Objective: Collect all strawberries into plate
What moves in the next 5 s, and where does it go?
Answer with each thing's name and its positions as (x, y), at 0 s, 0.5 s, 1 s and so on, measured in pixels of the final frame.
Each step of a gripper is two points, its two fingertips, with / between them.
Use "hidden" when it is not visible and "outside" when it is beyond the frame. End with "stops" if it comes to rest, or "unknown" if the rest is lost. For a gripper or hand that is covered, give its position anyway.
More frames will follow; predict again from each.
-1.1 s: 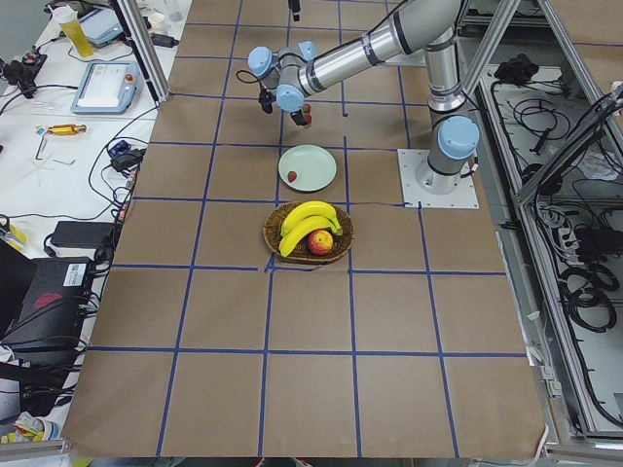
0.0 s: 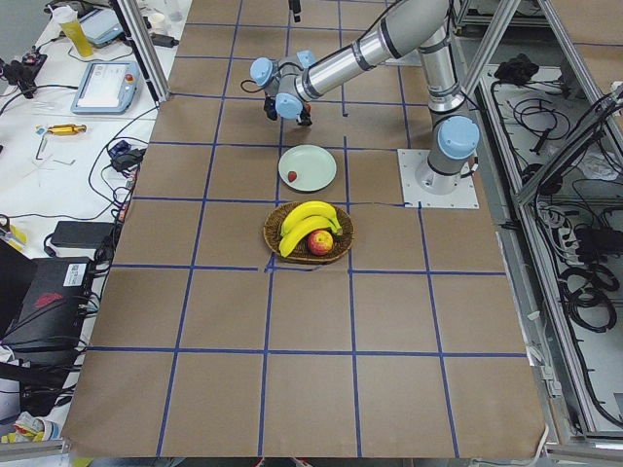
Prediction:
red strawberry: (308, 119) (302, 131) (297, 143) (301, 153) (304, 161) stops
robot's left gripper: (311, 125)/(309, 118) (298, 126)/(298, 120) (300, 150)/(301, 144) (304, 162)/(306, 153) (296, 146)/(297, 127) (298, 122)/(295, 103) (304, 111)/(298, 93) (308, 114)/(302, 98) (307, 113)/(305, 107) (298, 121)/(298, 115) (298, 145)/(300, 139)

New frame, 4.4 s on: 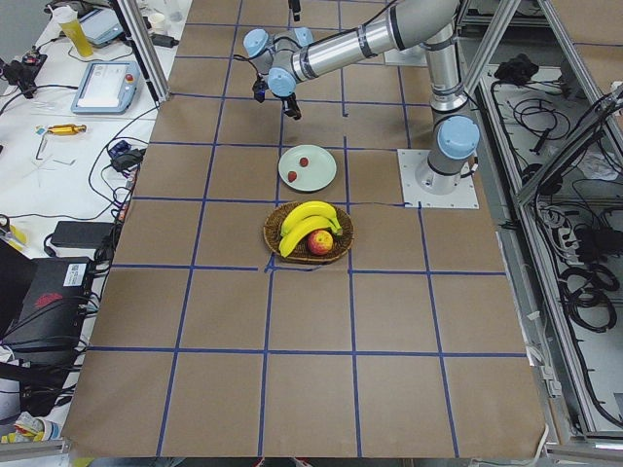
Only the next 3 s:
robot's left gripper: (299, 119)/(298, 113) (298, 142)/(299, 136) (302, 162)/(305, 154) (285, 158)/(289, 140) (266, 126)/(268, 107) (287, 97)/(288, 79) (293, 87)/(293, 70)
robot's right gripper: (297, 22)/(293, 10) (297, 22)/(292, 10) (297, 22)/(293, 10) (297, 19)/(293, 6) (297, 10)/outside stops

